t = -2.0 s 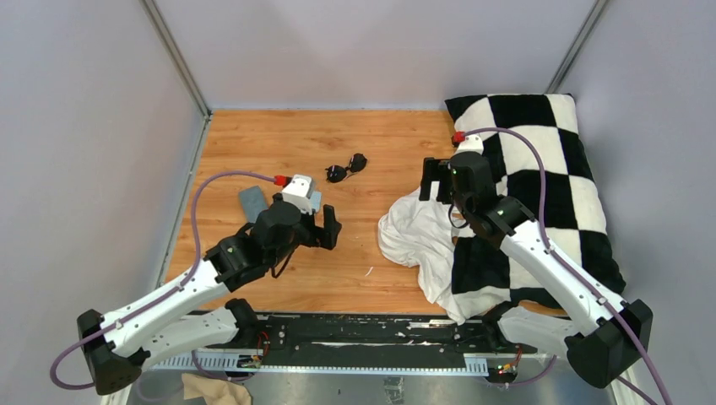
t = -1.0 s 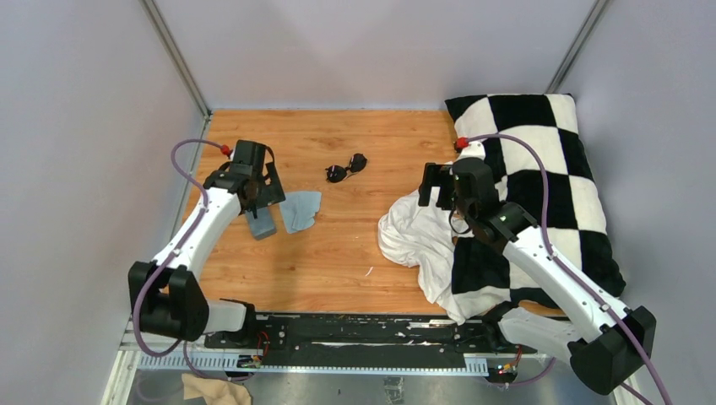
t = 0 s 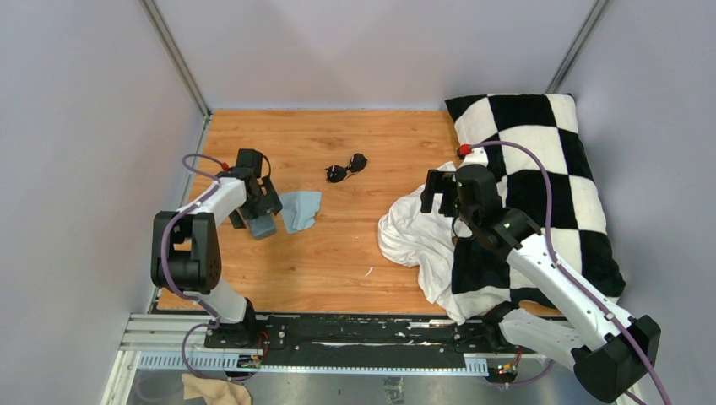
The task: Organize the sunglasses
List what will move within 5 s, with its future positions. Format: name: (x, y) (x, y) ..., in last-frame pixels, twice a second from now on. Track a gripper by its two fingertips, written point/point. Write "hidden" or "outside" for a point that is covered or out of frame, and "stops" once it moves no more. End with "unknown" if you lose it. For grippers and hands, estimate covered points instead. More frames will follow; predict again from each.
grey-blue glasses case with green lining: (257, 213) (283, 199) (309, 186) (330, 180) (327, 216) (347, 238) (347, 238) (347, 238) (346, 238) (344, 238) (353, 249)
robot's left gripper: (245, 226)/(273, 213) (254, 225)/(273, 216) (298, 200)/(315, 197) (322, 195)/(335, 196) (316, 231)/(337, 227) (335, 237)/(365, 229) (282, 211)/(310, 197) (265, 222)/(294, 208) (263, 224)/(292, 211) (263, 226)/(292, 213) (269, 226)/(297, 214)
robot's right gripper: (424, 194)/(457, 195) (424, 194)/(457, 195) (413, 199)/(445, 198) (383, 196)/(408, 191) (397, 202)/(425, 201) (403, 207)/(433, 207) (377, 227)/(409, 224) (340, 246)/(372, 242) (328, 245)/(359, 243) (330, 246)/(356, 244) (348, 260)/(369, 246)

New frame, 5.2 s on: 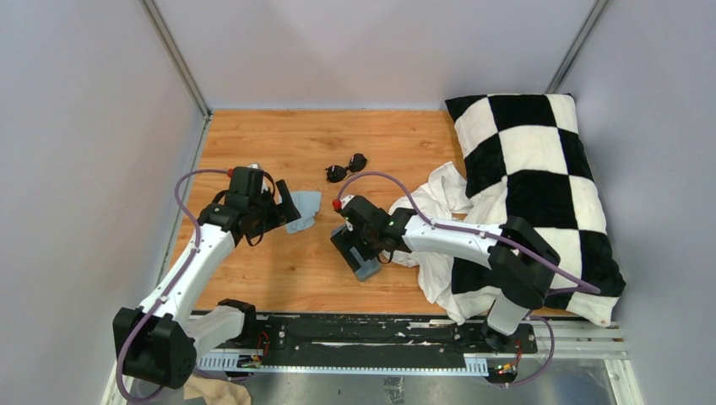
grey-blue glasses case with green lining: (356, 253) (355, 253) (354, 254) (354, 245) (359, 220) (355, 209) (348, 207) (343, 210) (340, 207) (339, 204) (333, 190)
robot's left gripper: (271, 227)/(299, 214) (270, 230)/(298, 217) (277, 233)/(305, 222) (281, 232)/(308, 222) (308, 218)/(328, 214) (327, 208)/(338, 205) (329, 208)/(339, 202) (333, 201)/(338, 195) (336, 202)/(336, 196) (336, 197)/(333, 191) (327, 185)/(322, 178)
robot's right gripper: (350, 263)/(373, 244) (346, 269)/(369, 250) (349, 268)/(370, 253) (351, 266)/(369, 254) (361, 222)/(375, 221) (353, 219)/(355, 224) (351, 217)/(348, 223) (346, 222)/(343, 228) (345, 221)/(341, 227) (344, 215)/(340, 223) (341, 195)/(334, 210)

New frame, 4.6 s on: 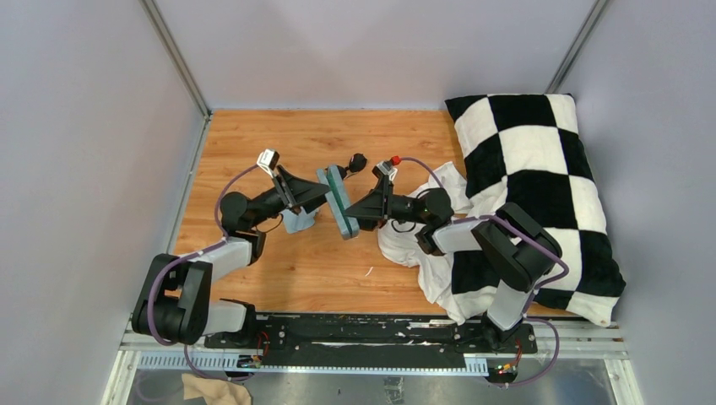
grey-blue glasses case with green lining: (338, 202) (331, 187) (330, 182) (332, 181) (332, 180) (332, 181) (338, 196) (342, 206) (345, 213) (347, 217) (349, 220)
robot's left gripper: (334, 195)/(330, 188) (326, 182)/(321, 176) (323, 180)/(319, 174) (323, 180)/(319, 174) (322, 181)/(318, 176) (322, 182)/(318, 178) (325, 193)/(321, 195) (329, 199)/(324, 201) (331, 206)/(327, 207) (332, 211)/(330, 212) (333, 212)/(332, 212)
robot's right gripper: (343, 212)/(338, 220) (340, 191)/(333, 207) (340, 187)/(333, 204) (342, 185)/(335, 203) (345, 180)/(337, 199) (346, 179)/(337, 199) (345, 184)/(338, 205) (352, 188)/(345, 204) (357, 211)/(357, 218) (360, 217)/(361, 219) (361, 220)/(362, 221)

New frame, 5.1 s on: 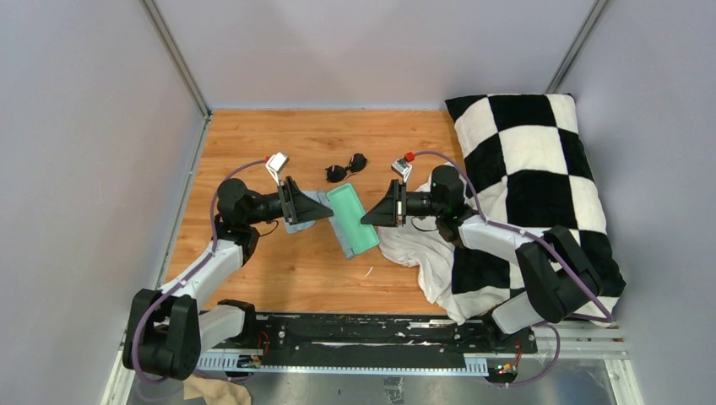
grey-blue glasses case with green lining: (350, 220) (352, 224) (349, 226) (333, 230) (322, 231) (313, 230) (313, 230) (313, 230) (312, 230) (328, 228) (351, 208)
robot's left gripper: (332, 212)/(333, 211) (306, 196)/(324, 194) (286, 204)/(310, 198) (276, 206)/(303, 199) (277, 207)/(303, 199) (276, 207)/(303, 199) (271, 210)/(299, 201) (267, 219)/(295, 208) stops
robot's right gripper: (361, 220)/(362, 222) (364, 224)/(366, 226) (362, 228)/(365, 230) (347, 238)/(349, 240) (332, 233)/(335, 235) (337, 223)/(355, 230) (358, 211)/(377, 210) (327, 237)/(346, 234) (324, 240)/(332, 239) (342, 231)/(346, 230) (372, 204)/(376, 202)

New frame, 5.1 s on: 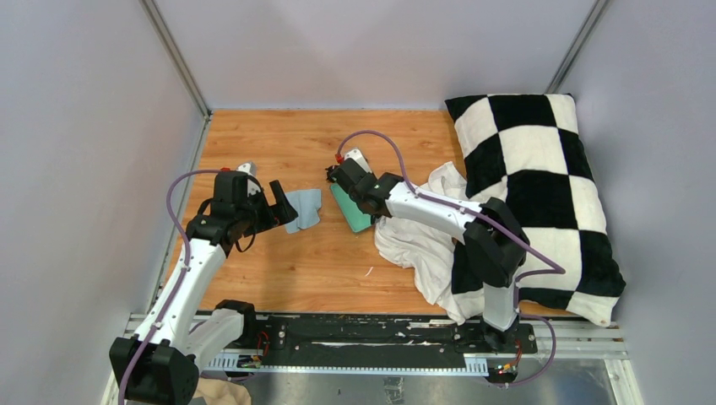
light blue cleaning cloth: (300, 210) (300, 210) (300, 210) (300, 210) (300, 210) (300, 210) (300, 210) (300, 210) (298, 214) (288, 231) (286, 236)
robot's left gripper: (268, 223)/(297, 213) (269, 224)/(297, 214) (269, 225)/(297, 214) (269, 226)/(297, 216) (269, 227)/(297, 216) (270, 227)/(297, 216) (268, 224)/(291, 213) (273, 214)/(287, 206) (276, 208)/(276, 208) (271, 261)/(275, 256) (266, 231)/(279, 223)
robot's right gripper: (372, 200)/(376, 198) (364, 205)/(374, 195) (356, 203)/(370, 190) (354, 208)/(354, 208) (350, 220)/(350, 220) (337, 212)/(337, 212) (374, 219)/(379, 217) (389, 230)/(394, 229) (391, 228)/(396, 227) (389, 231)/(394, 230) (366, 239)/(376, 235)

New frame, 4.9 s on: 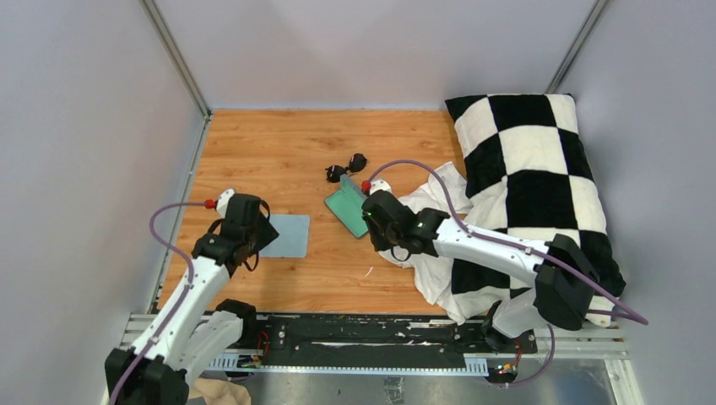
light blue cleaning cloth: (285, 236) (288, 234) (297, 230) (304, 229) (311, 229) (315, 228) (315, 228) (312, 232) (307, 241) stops
robot's left gripper: (261, 242)/(274, 232) (283, 236)/(297, 232) (316, 228)/(328, 224) (300, 229)/(316, 223) (285, 265)/(298, 257) (298, 258)/(306, 253) (299, 251)/(301, 249) (296, 251)/(296, 251) (288, 263)/(288, 263) stops
robot's right gripper: (373, 239)/(378, 237) (369, 243)/(379, 239) (375, 244)/(385, 240) (374, 245)/(384, 241) (372, 248)/(382, 244) (372, 248)/(382, 244) (372, 248)/(381, 244) (371, 248)/(381, 244) (344, 257)/(350, 256) (330, 252)/(338, 252) (331, 251)/(331, 251)

